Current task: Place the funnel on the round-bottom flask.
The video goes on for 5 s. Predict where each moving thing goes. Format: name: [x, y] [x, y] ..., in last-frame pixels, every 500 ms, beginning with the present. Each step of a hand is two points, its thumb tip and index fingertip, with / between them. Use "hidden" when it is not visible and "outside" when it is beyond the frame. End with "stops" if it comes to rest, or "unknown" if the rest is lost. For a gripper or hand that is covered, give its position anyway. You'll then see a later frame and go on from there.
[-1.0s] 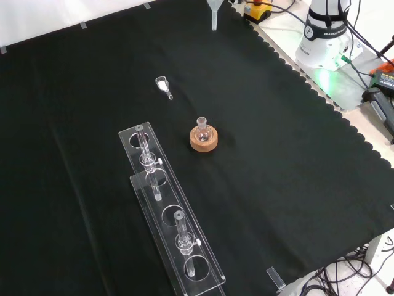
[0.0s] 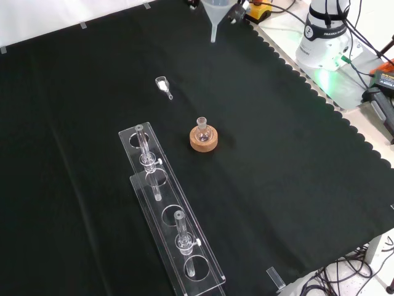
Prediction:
translucent plastic funnel: [217, 9] [216, 38] [215, 70] [210, 83] [202, 87] [198, 95] [198, 100] [199, 106] [198, 107] stops
white five-fingered robot hand: [231, 20]/[195, 8] [231, 49]/[194, 40] [231, 81]/[195, 76] [225, 95]/[190, 91] [216, 98]/[182, 95] [212, 106]/[179, 104] [211, 110]/[180, 110] [214, 116]/[182, 117] [214, 112]/[179, 115] [216, 101]/[172, 107] [221, 78]/[171, 85]

